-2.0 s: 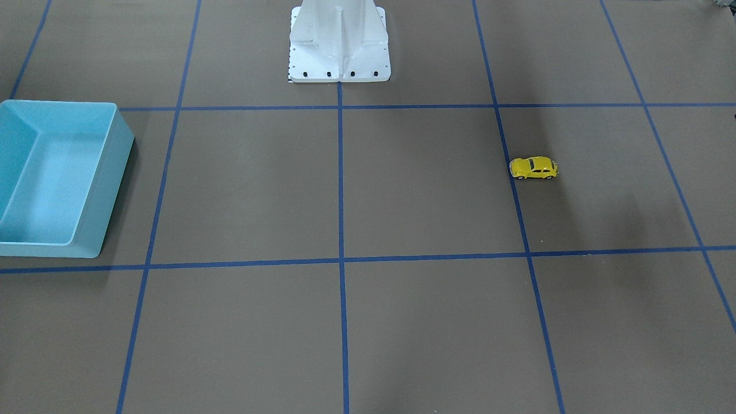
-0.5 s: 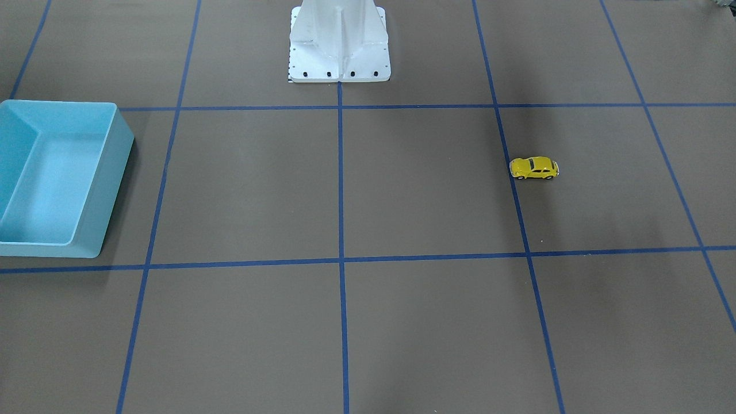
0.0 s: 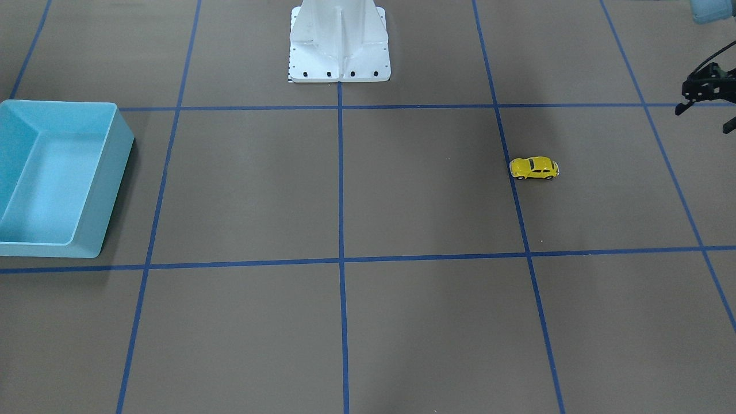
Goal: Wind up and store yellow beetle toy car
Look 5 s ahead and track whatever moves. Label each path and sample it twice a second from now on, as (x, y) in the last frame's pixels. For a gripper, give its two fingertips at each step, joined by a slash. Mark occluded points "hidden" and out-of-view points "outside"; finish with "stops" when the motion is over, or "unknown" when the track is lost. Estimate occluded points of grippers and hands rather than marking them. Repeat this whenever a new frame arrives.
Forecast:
robot's left gripper: (723, 131)/(679, 114) (642, 117)/(605, 90) (578, 105)/(552, 71) (570, 128)/(552, 93) (570, 154)/(556, 120) (572, 170)/(559, 136) (569, 189)/(557, 156) (558, 185)/(548, 152) (550, 176)/(541, 143) (545, 177)/(537, 145) (542, 179)/(534, 148)

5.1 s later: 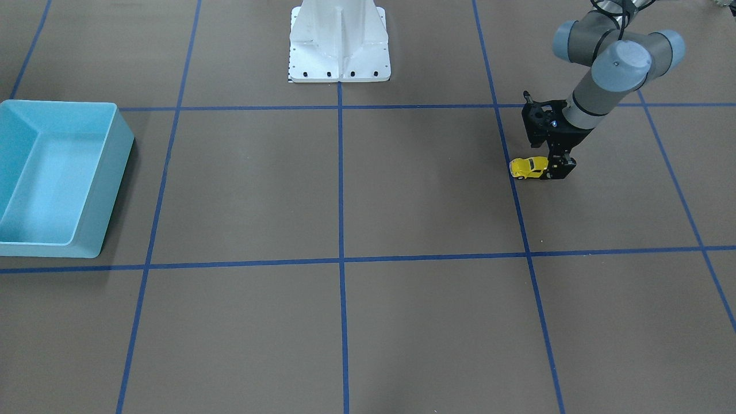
yellow beetle toy car: (534, 168) (534, 168) (534, 168) (532, 166) (519, 158) (487, 141) (477, 137) (480, 140) (488, 152) (493, 159) (497, 161)
robot's left gripper: (541, 179)/(533, 150) (539, 180)/(531, 153) (538, 180)/(531, 156) (535, 177)/(531, 162) (526, 170)/(522, 155) (486, 150)/(483, 135) (474, 144)/(471, 129) (481, 151)/(478, 136) (491, 167)/(490, 152) (495, 170)/(493, 156) (497, 171)/(495, 157)

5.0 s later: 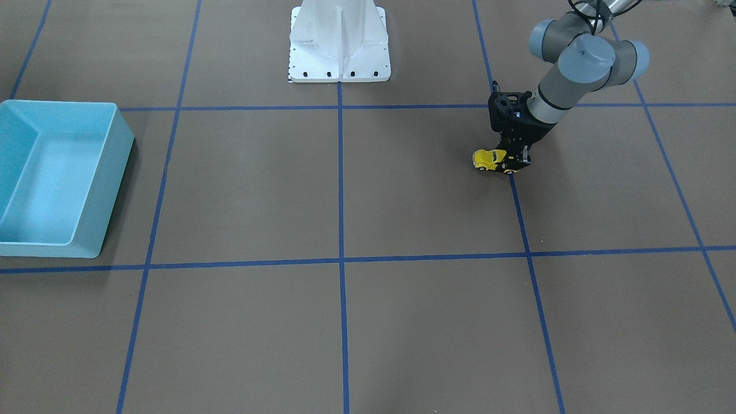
yellow beetle toy car: (497, 161) (501, 161) (505, 161) (510, 161) (515, 161) (521, 161) (526, 161) (529, 162) (531, 162) stops
robot's left gripper: (497, 171)/(495, 157) (500, 171)/(498, 157) (505, 172)/(503, 157) (510, 171)/(508, 156) (517, 172)/(514, 157) (522, 172)/(519, 158) (527, 172)/(523, 157) (530, 172)/(527, 157) (533, 172)/(529, 157) stops

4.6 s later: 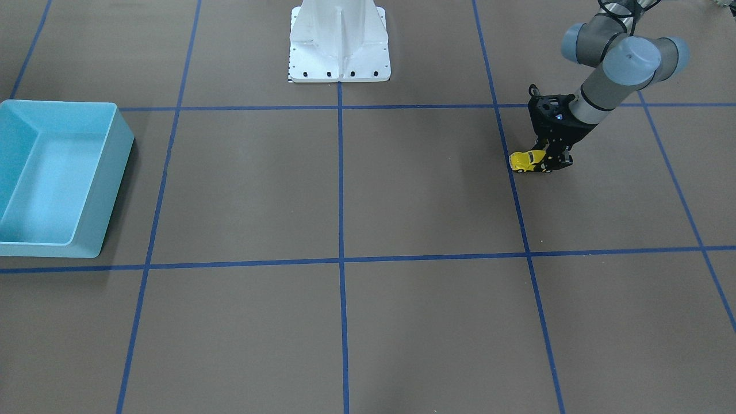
yellow beetle toy car: (534, 161) (536, 161) (539, 160) (542, 160) (543, 159) (476, 159) (408, 160) (355, 160) (312, 160) stops
robot's left gripper: (535, 171)/(531, 157) (538, 170)/(534, 156) (541, 170)/(537, 156) (543, 170)/(539, 155) (544, 170)/(540, 155) (552, 176)/(545, 148) (561, 178)/(551, 148) (592, 174)/(575, 142) (626, 160)/(600, 129) (693, 135)/(646, 116) outside/(691, 103)

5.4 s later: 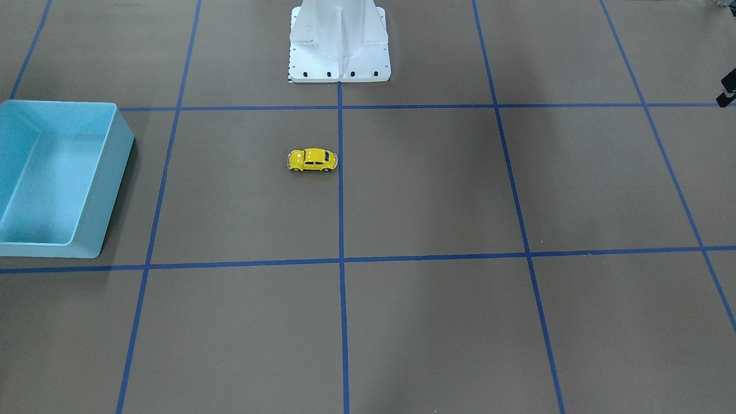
robot's left gripper: outside/(720, 104) outside outside outside outside outside outside outside outside outside outside
robot's right gripper: outside outside (63, 190)/outside (116, 182)/(61, 212) (180, 156)/(135, 193) (221, 146)/(198, 190) (258, 150)/(249, 192) (280, 144)/(277, 182) (287, 139)/(285, 173) (298, 134)/(295, 164) (299, 132)/(297, 160)

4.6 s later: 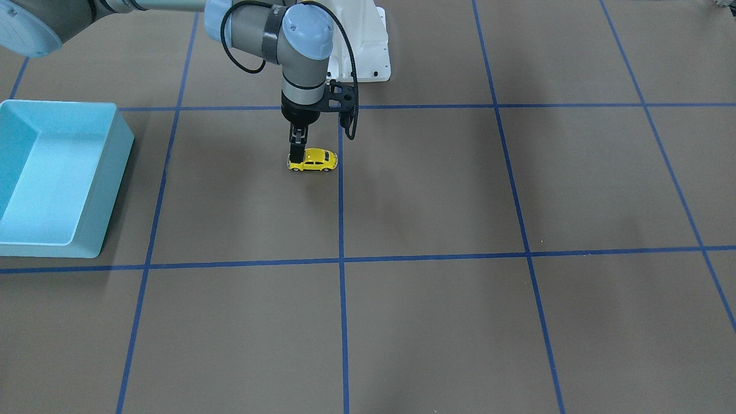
yellow beetle toy car: (313, 160) (313, 160) (313, 160) (313, 160) (304, 162) (263, 170) (220, 178) (139, 178) (58, 178) (10, 185) (15, 202)
robot's right gripper: (299, 133)/(296, 162) (299, 132)/(297, 161) (299, 139)/(298, 167) (302, 146)/(301, 173) (303, 152)/(302, 171) (292, 161)/(290, 178) (215, 168)/(207, 186) (85, 181)/(67, 201) (18, 164)/outside (20, 168)/outside (25, 187)/(4, 203)

